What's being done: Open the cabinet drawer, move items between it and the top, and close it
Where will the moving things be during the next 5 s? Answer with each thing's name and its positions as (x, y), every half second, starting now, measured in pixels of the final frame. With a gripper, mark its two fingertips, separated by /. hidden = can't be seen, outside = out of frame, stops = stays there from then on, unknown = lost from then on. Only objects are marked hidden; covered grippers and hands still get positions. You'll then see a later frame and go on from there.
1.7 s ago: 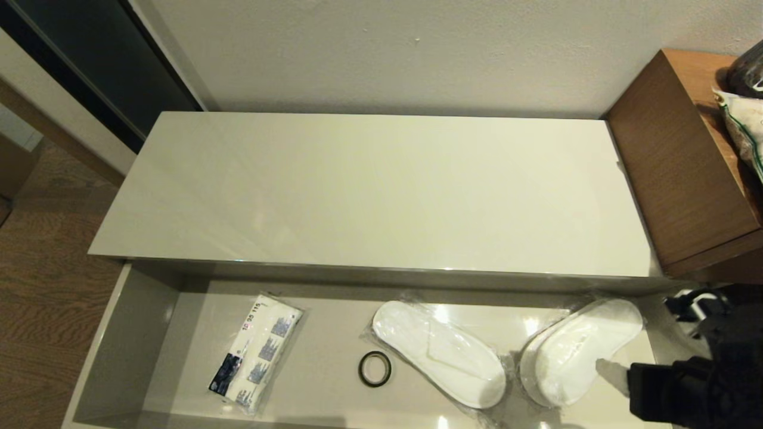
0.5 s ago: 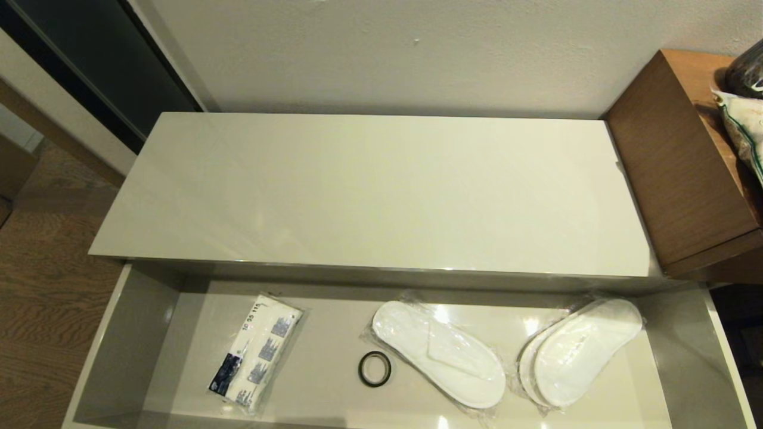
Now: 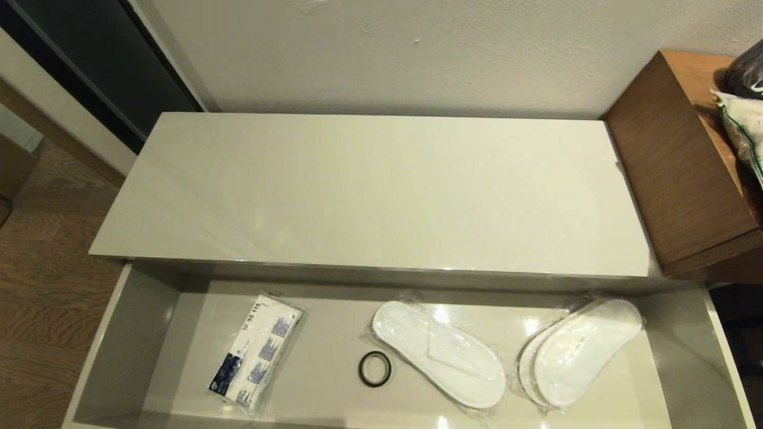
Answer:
white cabinet drawer: (403, 355) (403, 355) (403, 355) (403, 355) (403, 355) (403, 355) (403, 355) (403, 355) (403, 353) (405, 338) (407, 322)
white and blue packet: (255, 353) (255, 353) (255, 353) (255, 353) (255, 353) (255, 353) (255, 353) (255, 353) (256, 349) (262, 320) (269, 290)
black tape ring: (374, 368) (374, 368) (374, 368) (374, 368) (374, 368) (374, 368) (374, 368) (374, 368) (375, 364) (377, 333) (379, 301)
wrapped white slippers: (440, 354) (440, 354) (440, 354) (440, 354) (440, 354) (440, 354) (440, 354) (440, 354) (440, 350) (439, 320) (438, 289)
wrapped white slippers: (577, 352) (577, 352) (577, 352) (577, 352) (577, 352) (577, 352) (577, 352) (577, 352) (576, 348) (569, 318) (562, 288)
robot's right gripper: outside outside outside outside outside outside outside outside outside outside (636, 403)/(638, 404)

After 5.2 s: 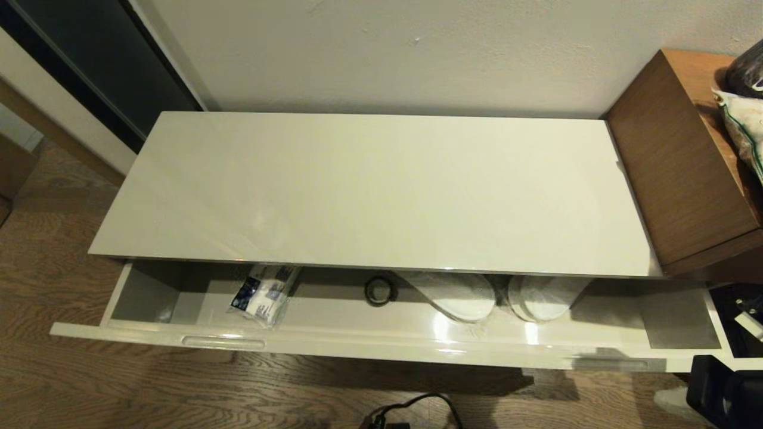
white cabinet drawer: (408, 316) (409, 309) (409, 309) (409, 309) (409, 309) (409, 309) (410, 305) (411, 298) stops
robot's right gripper: (650, 405)/(652, 406) (631, 397)/(633, 398) (604, 351)/(606, 352) (596, 326)/(598, 327) (615, 347)/(617, 348) (601, 370)/(603, 371) (584, 345)/(586, 346) (577, 325)/(579, 326) (591, 315)/(592, 317) (616, 307)/(617, 309) outside

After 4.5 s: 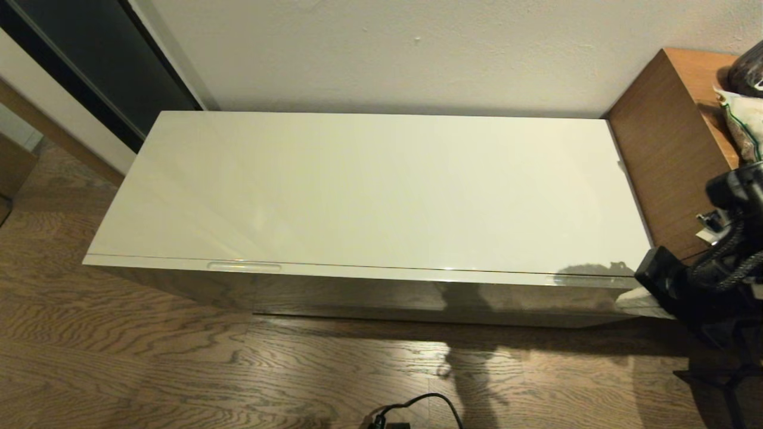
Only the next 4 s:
robot's right gripper: (613, 307)/(614, 309) outside outside outside outside outside outside outside outside

